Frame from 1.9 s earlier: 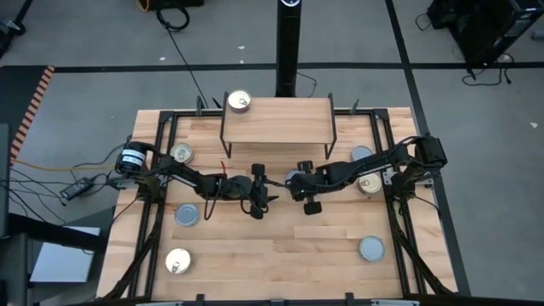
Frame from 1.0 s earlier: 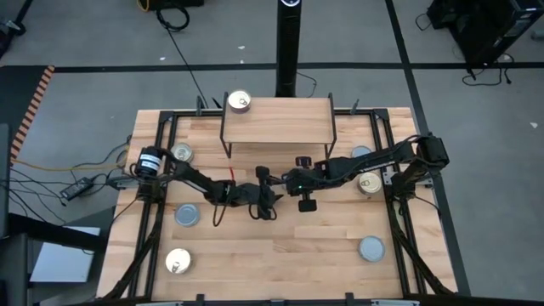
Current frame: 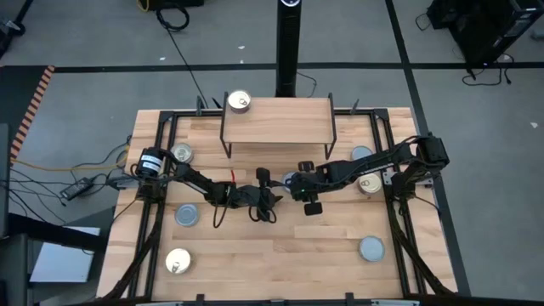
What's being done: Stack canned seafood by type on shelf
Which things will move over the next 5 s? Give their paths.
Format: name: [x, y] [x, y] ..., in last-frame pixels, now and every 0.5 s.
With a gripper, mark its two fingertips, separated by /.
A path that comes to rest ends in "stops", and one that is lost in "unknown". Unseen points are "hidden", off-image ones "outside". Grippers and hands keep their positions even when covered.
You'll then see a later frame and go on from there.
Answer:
robot's left gripper: [283, 185]/[283, 196] [283, 185]/[283, 197] [283, 185]/[283, 197] [283, 185]/[283, 197] [282, 184]/[282, 196] [280, 182]/[281, 190] [281, 188]/[281, 188] [278, 183]/[281, 188] [279, 178]/[284, 184] [283, 177]/[286, 184] [286, 175]/[288, 182]
robot's right gripper: [299, 195]/[298, 188] [299, 193]/[298, 187] [299, 194]/[298, 189] [296, 193]/[296, 191] [293, 192]/[293, 192] [303, 186]/[304, 184] [310, 188]/[312, 184] [305, 185]/[305, 184] [300, 186]/[300, 185] stops

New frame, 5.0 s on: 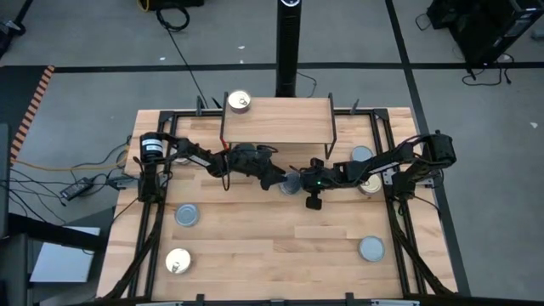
blue seafood can: [290, 184] [290, 190] [296, 206] [302, 206] [300, 205] [294, 204] [292, 207] [292, 212] stops
robot's left gripper: [286, 175]/[288, 182] [289, 182]/[289, 189] [290, 182]/[290, 190] [286, 191]/[286, 198] [286, 189]/[289, 197] [289, 194]/[293, 201] [294, 199]/[296, 204] [293, 197]/[293, 203] stops
robot's right gripper: [299, 185]/[300, 184] [296, 181]/[296, 180] [295, 181]/[295, 180] [307, 196]/[307, 193] [315, 215]/[315, 214] [306, 206]/[306, 205] [304, 200]/[304, 199] [306, 218]/[305, 211] [304, 224]/[302, 219] [305, 225]/[303, 220] [301, 225]/[299, 221]

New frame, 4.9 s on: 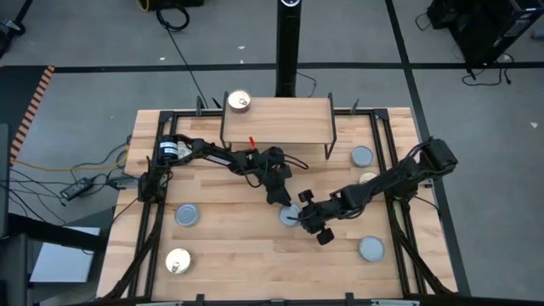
blue seafood can: [290, 215] [290, 215] [291, 214] [291, 218] [289, 226] [287, 234] [287, 238] [286, 238] [286, 236] stops
robot's left gripper: [290, 200]/[290, 206] [291, 200]/[291, 206] [292, 199]/[292, 204] [293, 198]/[293, 203] [293, 200]/[292, 206] [293, 202]/[291, 208] [296, 201]/[294, 205] [301, 203]/[301, 203] [294, 212]/[294, 213] [276, 215]/[276, 215] [272, 227]/[272, 228]
robot's right gripper: [302, 225]/[299, 221] [299, 223]/[299, 223] [299, 223]/[299, 223] [302, 225]/[301, 225] [304, 223]/[304, 223] [305, 223]/[304, 221] [310, 213]/[309, 210] [314, 213]/[313, 213] [309, 222]/[308, 217] [302, 235]/[297, 224] [303, 242]/[288, 231]

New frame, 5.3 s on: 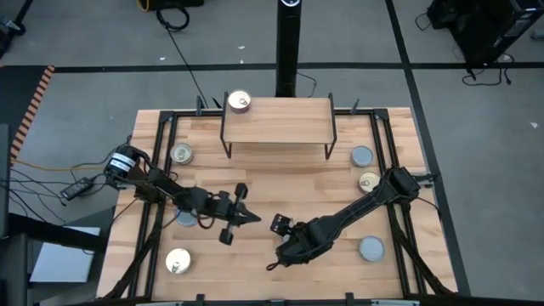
blue seafood can: [287, 233] [289, 228] [289, 226] [292, 187] [297, 126] [308, 105] [311, 105] stops
robot's left gripper: [260, 219]/[260, 219] [257, 216]/[257, 216] [257, 216]/[257, 216] [259, 209]/[259, 210] [263, 200]/[263, 201] [264, 198]/[264, 198] stops
robot's right gripper: [298, 234]/[283, 227] [296, 233]/[282, 228] [292, 233]/[284, 229] [286, 211]/[280, 205] [298, 129]/[300, 120] [308, 108]/[311, 100] [309, 114]/[312, 105] [307, 119]/[309, 108] [309, 120]/[310, 106] [306, 116]/[306, 102] [302, 107]/[303, 106]

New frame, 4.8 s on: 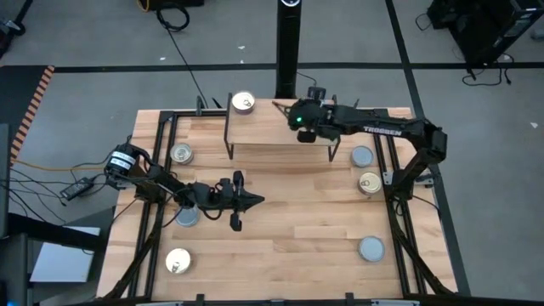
robot's left gripper: [264, 199]/[264, 199] [262, 186]/[262, 186] [262, 182]/[263, 182] [262, 182]/[263, 183] [263, 183]/[263, 183] [263, 183]/[263, 183] [255, 181]/[255, 182] [257, 166]/[257, 166] [266, 168]/[266, 168] [248, 169]/[248, 169] [234, 172]/[234, 172]
robot's right gripper: [303, 113]/[305, 105] [296, 105]/[297, 105] [299, 108]/[299, 108] [304, 105]/[304, 105] [307, 113]/[307, 112] [310, 110]/[310, 110] [301, 118]/[301, 118] [298, 142]/[298, 141] [298, 151]/[298, 151] [292, 146]/[292, 146] [291, 145]/[292, 145]

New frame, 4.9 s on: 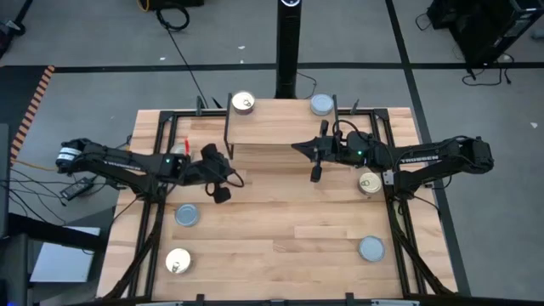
robot's left gripper: [235, 171]/[235, 171] [228, 170]/[228, 170] [217, 162]/[217, 162] [210, 153]/[210, 153] [203, 141]/[203, 141] [199, 152]/[201, 154] [193, 151]/[201, 157] [194, 148]/[201, 154] [188, 150]/[194, 157] [183, 159]/[188, 165] [184, 156]/[190, 160]

